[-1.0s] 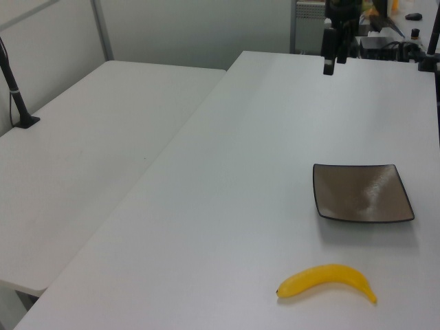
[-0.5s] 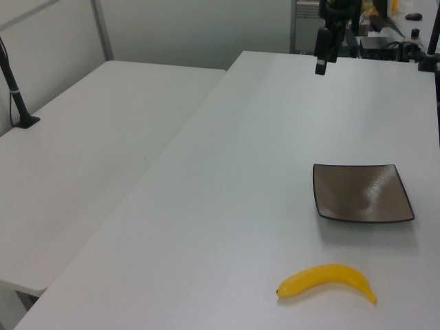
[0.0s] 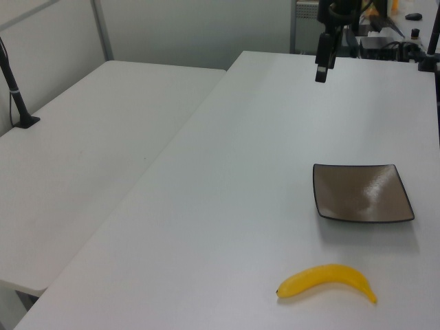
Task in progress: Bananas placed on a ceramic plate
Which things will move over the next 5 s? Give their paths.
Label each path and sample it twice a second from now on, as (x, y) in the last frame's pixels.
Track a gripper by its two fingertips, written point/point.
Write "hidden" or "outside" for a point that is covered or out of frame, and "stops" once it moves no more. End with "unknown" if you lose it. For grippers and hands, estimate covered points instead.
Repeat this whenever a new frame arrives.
yellow banana: (327, 278) (327, 278) (327, 278) (327, 278) (327, 278) (327, 278) (327, 278) (326, 282) (322, 275) (326, 224) (349, 160)
gripper: (329, 70)/(321, 83) (342, 114)/(345, 134) (358, 174)/(365, 202) (337, 222)/(342, 253) (330, 252)/(335, 284) (328, 257)/(334, 289) (329, 266)/(334, 289) (329, 275)/(331, 287) (326, 271)/(328, 282) (329, 226)/(330, 237) (355, 157)/(356, 165)

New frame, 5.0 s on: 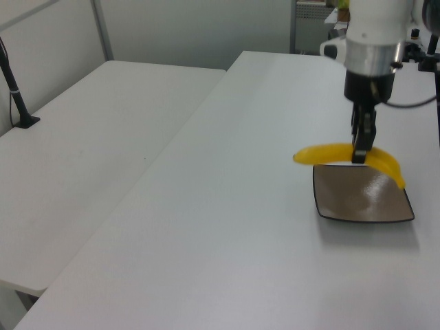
yellow banana: (351, 156) (347, 120) (352, 116) (362, 144) (354, 169) (354, 177) (354, 177) (358, 181) (358, 187) (351, 191) (351, 191)
gripper: (356, 154)/(357, 163) (356, 118)/(355, 125) (363, 115)/(360, 121) (374, 143)/(371, 150) (365, 168)/(360, 175) (365, 177)/(360, 184) (366, 177)/(360, 184) (367, 178)/(361, 187) (370, 170)/(356, 188) (354, 145)/(339, 163) (338, 81)/(319, 94)

